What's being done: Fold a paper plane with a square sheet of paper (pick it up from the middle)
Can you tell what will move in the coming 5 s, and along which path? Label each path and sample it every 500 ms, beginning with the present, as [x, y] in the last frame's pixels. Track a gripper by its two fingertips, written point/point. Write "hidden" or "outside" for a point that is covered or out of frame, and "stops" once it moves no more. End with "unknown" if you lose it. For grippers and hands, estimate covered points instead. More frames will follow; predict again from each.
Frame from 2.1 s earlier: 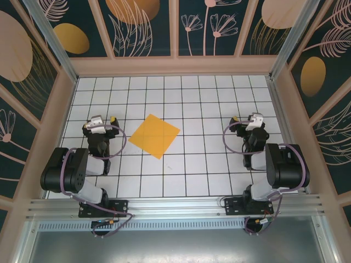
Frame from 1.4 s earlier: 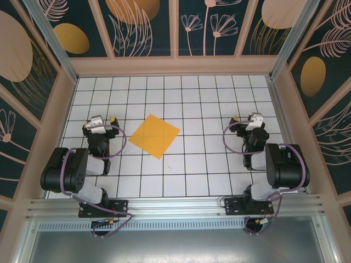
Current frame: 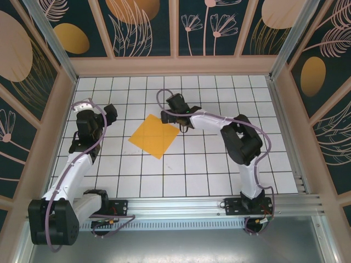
orange paper sheet: [154, 136] [160, 137] [169, 139] [183, 141] [183, 141] [183, 141] [183, 141] [180, 141] [175, 140] [175, 136] [178, 139]
robot's left gripper: [91, 114]/[109, 106] [92, 118]/[110, 110] [93, 118]/[111, 110] [94, 119]/[112, 111] [94, 120]/[112, 112] [94, 120]/[112, 112] [94, 120]/[112, 112] [94, 120]/[112, 112] [100, 121]/[117, 114] [126, 128]/[136, 122] [158, 131]/[164, 128]
robot's right gripper: [167, 116]/[182, 114] [162, 124]/[177, 120] [188, 134]/[204, 131] [183, 130]/[201, 130] [176, 138]/[194, 139] [174, 139]/[192, 138] [176, 140]/[192, 138] [177, 139]/[189, 138] [171, 136]/[174, 136] [175, 133]/[178, 134] [180, 135]/[184, 137]

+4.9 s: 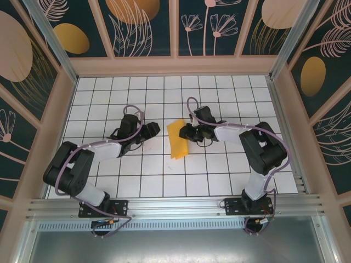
orange paper sheet: [178, 139] [179, 140] [182, 140] [184, 140] stops
robot's left gripper: [151, 131]/[158, 128] [170, 132]/[173, 131] [175, 132]/[177, 131] [175, 132]/[179, 130] [169, 128]/[176, 126] [170, 133]/[178, 130] [175, 134]/[178, 133] [178, 133]/[178, 133] [181, 132]/[181, 132] [185, 130]/[185, 130] [183, 131]/[183, 130]
robot's right gripper: [180, 135]/[183, 136] [181, 137]/[187, 139] [183, 140]/[192, 141] [188, 140]/[194, 141] [190, 139]/[194, 141] [188, 139]/[193, 141] [189, 137]/[194, 139] [190, 136]/[195, 138] [195, 134]/[199, 136] [194, 141]/[197, 142] [196, 135]/[201, 138]

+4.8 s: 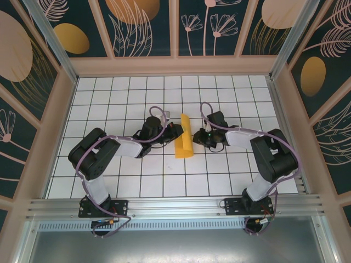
robot's left gripper: [185, 130]/[185, 129] [181, 135]/[181, 134] [179, 136]/[180, 136] [177, 137]/[178, 137] [171, 132]/[175, 129] [165, 131]/[170, 128] [157, 132]/[163, 129] [161, 132]/[167, 129] [166, 133]/[172, 130] [175, 133]/[178, 131] [177, 136]/[179, 136]
robot's right gripper: [194, 140]/[198, 142] [193, 134]/[201, 137] [188, 136]/[196, 138] [188, 137]/[195, 138] stops

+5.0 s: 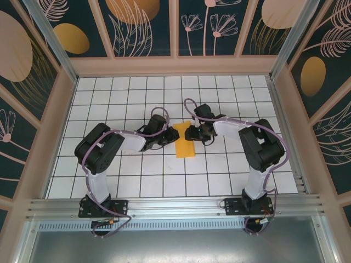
robot's left gripper: [177, 136]/[179, 136] [176, 137]/[177, 137] [176, 137]/[177, 137] [176, 137]/[177, 137] [176, 138]/[177, 137] [176, 137]/[178, 137] [176, 138]/[178, 137] [176, 136]/[178, 135] [172, 131]/[176, 129] [170, 130]/[175, 128] [175, 131]/[179, 129]
robot's right gripper: [187, 139]/[195, 139] [187, 138]/[195, 138] [185, 130]/[191, 131] [183, 138]/[187, 139] [185, 139]/[189, 139] [186, 136]/[192, 137] [191, 135]/[198, 136] [189, 135]/[195, 135] stops

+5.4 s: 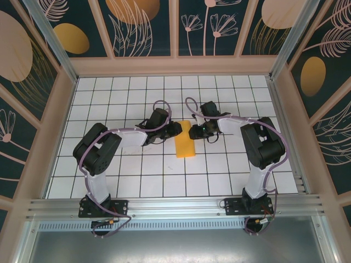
robot's right gripper: [191, 136]/[195, 136] [191, 136]/[196, 136] [191, 136]/[196, 136] [191, 136]/[196, 136] [190, 136]/[196, 136] [191, 134]/[198, 133] [187, 138]/[191, 139] [188, 148]/[190, 148] [189, 150]/[191, 150] [192, 153]/[194, 153] [188, 141]/[191, 142]

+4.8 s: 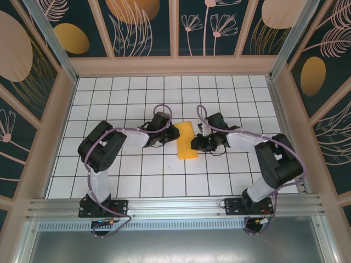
robot's left gripper: [176, 135]/[178, 134] [176, 135]/[178, 134] [175, 132]/[178, 131] [176, 140]/[178, 139] [176, 146]/[177, 146] [176, 146]/[177, 145] [176, 146]/[177, 145] [176, 146]/[177, 145] [176, 146]/[178, 145] [175, 145]/[177, 144] [181, 133]/[183, 133]
robot's right gripper: [191, 148]/[193, 148] [191, 145]/[193, 146] [190, 150]/[193, 150] [187, 152]/[189, 153] [188, 151]/[190, 152] [187, 133]/[190, 135] [192, 132]/[194, 134] [186, 126]/[189, 127] [184, 133]/[186, 134] stops

